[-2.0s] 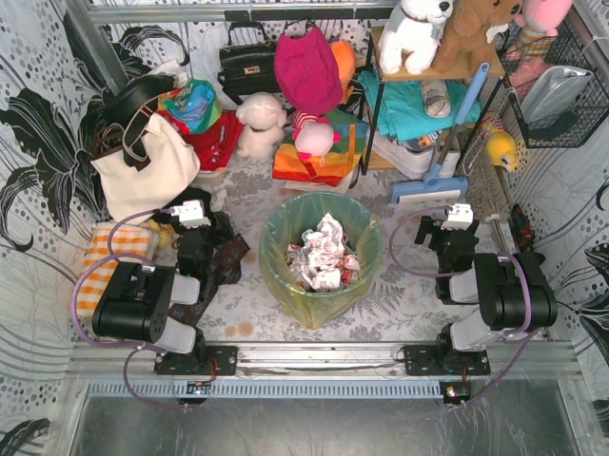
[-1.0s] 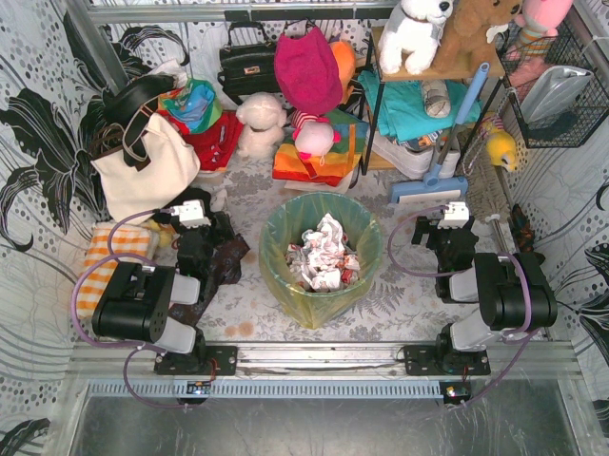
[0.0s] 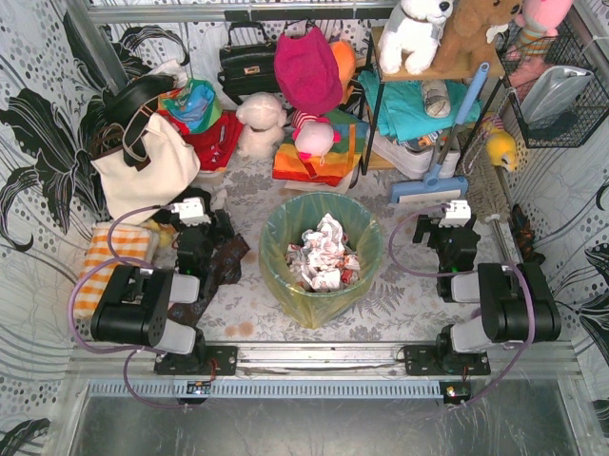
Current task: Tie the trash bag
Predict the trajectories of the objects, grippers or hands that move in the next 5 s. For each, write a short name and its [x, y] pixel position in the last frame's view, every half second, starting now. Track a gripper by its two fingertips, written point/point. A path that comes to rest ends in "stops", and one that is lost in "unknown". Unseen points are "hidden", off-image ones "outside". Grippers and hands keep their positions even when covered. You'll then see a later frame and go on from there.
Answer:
yellow trash bag: [321, 256] [321, 256] [321, 256] [321, 256] [321, 256] [321, 256] [321, 256] [318, 254] [307, 241] [316, 231] [317, 229]
teal trash bin: [321, 250] [321, 250] [321, 250] [321, 250] [321, 250] [321, 250] [321, 250] [318, 248] [307, 241] [316, 234] [317, 232]
robot's left gripper: [194, 215]/[225, 211] [182, 205]/[213, 196] [187, 191]/[217, 176] [195, 197]/[226, 182] [230, 224]/[258, 213] [241, 235]/[267, 226] [244, 236]/[269, 228] [244, 237]/[269, 229] [244, 236]/[270, 228] [246, 231]/[272, 223] [248, 225]/[274, 217]
robot's right gripper: [419, 217]/[451, 216] [423, 205]/[456, 205] [423, 193]/[457, 196] [412, 188]/[439, 191] [381, 187]/[402, 183] [349, 197]/[364, 190] [339, 198]/[352, 191] [334, 201]/[339, 198] [343, 197]/[344, 197] [365, 205]/[366, 205] [359, 200]/[381, 199]

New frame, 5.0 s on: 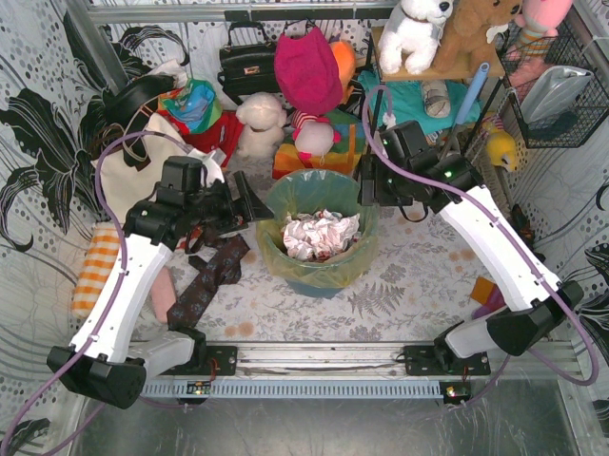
robot's left gripper: [248, 224]/[274, 216] [250, 195]/[274, 190] [259, 192]/[272, 189] [262, 195]/[272, 192] [269, 197]/[272, 196] [269, 197]/[272, 196] [268, 197]/[271, 197] [269, 198]/[272, 197] [250, 199]/[267, 194] [235, 210]/[257, 201] [235, 251]/[253, 238]
robot's right gripper: [360, 198]/[381, 198] [397, 197]/[424, 201] [394, 248]/[414, 256] [365, 262]/[375, 270] [358, 261]/[366, 269] [357, 264]/[362, 269] [360, 270]/[360, 270] [377, 241]/[377, 241] [392, 244]/[392, 244] [379, 231]/[379, 231] [370, 213]/[370, 213]

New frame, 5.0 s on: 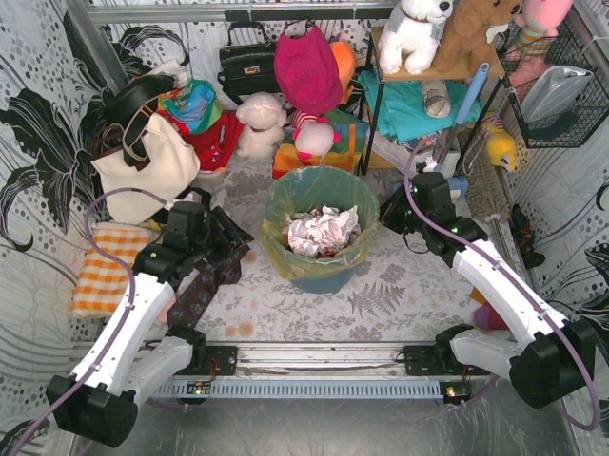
robot's left gripper: [236, 251]/[254, 239] [261, 264]/[273, 254] [271, 262]/[280, 255] [277, 262]/[282, 257] [284, 256]/[285, 255] [279, 246]/[279, 246] [265, 247]/[265, 247] [257, 229]/[257, 229] [253, 215]/[253, 215] [256, 253]/[271, 243] [273, 255]/[287, 245]
robot's right gripper: [370, 213]/[370, 213] [368, 210]/[368, 210] [367, 210]/[367, 210] [368, 213]/[368, 213] [372, 214]/[372, 214] [377, 219]/[377, 219] [389, 235]/[389, 235] [394, 229]/[394, 229] [394, 214]/[394, 214] [389, 223]/[389, 223] [385, 226]/[385, 226]

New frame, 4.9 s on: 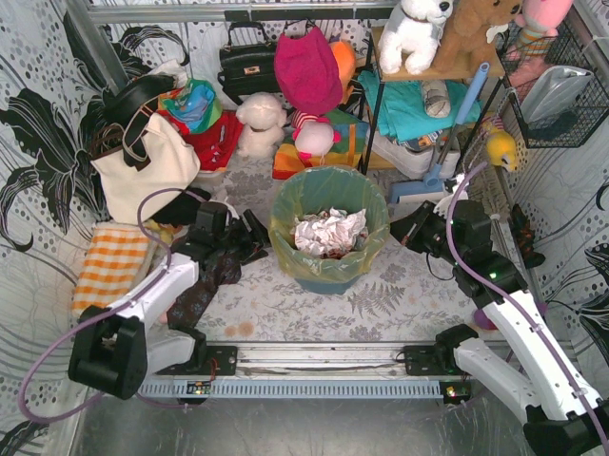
robot's left gripper: [268, 254]/[283, 243] [276, 260]/[287, 253] [286, 255]/[286, 255] [258, 259]/[258, 259] [249, 258]/[265, 254] [264, 266]/[282, 260] [269, 270]/[283, 265] [268, 253]/[269, 253] [265, 247]/[265, 247] stops
robot's right gripper: [386, 226]/[386, 226] [384, 226]/[384, 226] [380, 228]/[380, 228] [370, 225]/[370, 225] [369, 224]/[369, 224] [370, 223]/[370, 223] [370, 223]/[370, 223] [381, 224]/[381, 224] [389, 230]/[389, 230] [374, 232]/[388, 239] [366, 244]/[375, 249]

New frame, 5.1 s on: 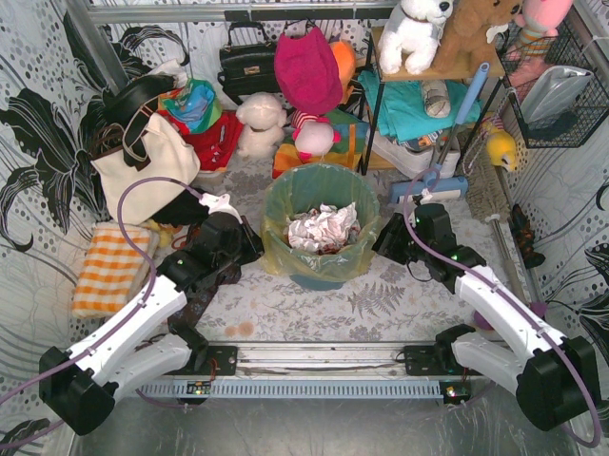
yellow trash bag: [320, 223] [320, 222] [320, 223] [319, 221] [318, 219] [317, 219] [309, 222] [306, 219] [315, 207] stops
teal trash bin: [322, 227] [322, 227] [321, 231] [321, 232] [320, 232] [319, 230] [314, 232] [310, 229] [311, 218] [313, 221] [314, 222]
robot's left gripper: [268, 246]/[268, 246] [266, 246]/[266, 246] [260, 233]/[260, 233] [258, 227]/[258, 227] [266, 208]/[266, 208] [285, 204]/[285, 204] [289, 211]/[289, 211] [277, 186]/[277, 186] [277, 192]/[277, 192] [279, 203]/[279, 203] [278, 200]/[278, 200]
robot's right gripper: [366, 244]/[375, 248] [370, 246]/[370, 246] [380, 230]/[380, 230] [382, 217]/[382, 217] [367, 193]/[367, 193] [345, 195]/[345, 195] [347, 229]/[347, 229] [348, 181]/[348, 181] [370, 194]/[370, 194] [372, 216]/[372, 216] [377, 172]/[377, 172]

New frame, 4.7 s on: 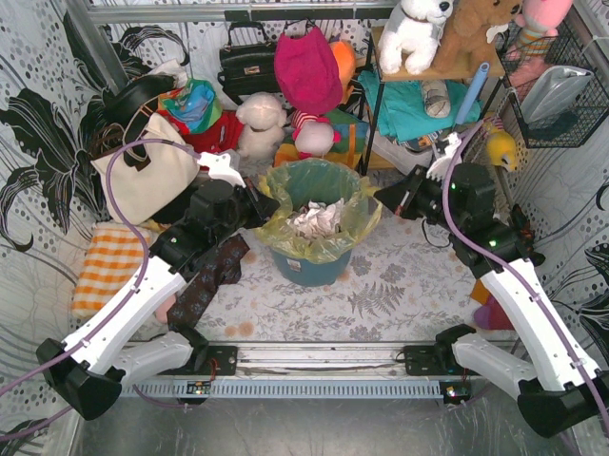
yellow trash bag: [317, 210] [315, 206] [314, 212] [319, 200] [326, 181] [324, 176] [320, 174] [314, 176] stops
teal trash bin: [313, 222] [316, 222] [317, 234] [321, 229] [324, 217] stops
robot's left gripper: [279, 203]/[279, 203] [276, 196]/[276, 196] [271, 175]/[271, 175] [285, 159]/[285, 159] [277, 138]/[277, 138] [266, 117]/[266, 117] [278, 92]/[298, 115] [230, 92]/[260, 100] [235, 108]/[269, 110] [236, 119]/[264, 114] [232, 118]/[259, 114]
robot's right gripper: [375, 193]/[375, 193] [372, 165]/[372, 165] [374, 142]/[374, 142] [379, 142]/[379, 142] [398, 109]/[398, 109] [393, 85]/[393, 85] [351, 91]/[361, 79] [371, 95]/[391, 88] [364, 98]/[387, 94] [341, 91]/[363, 90] [329, 84]/[344, 83]

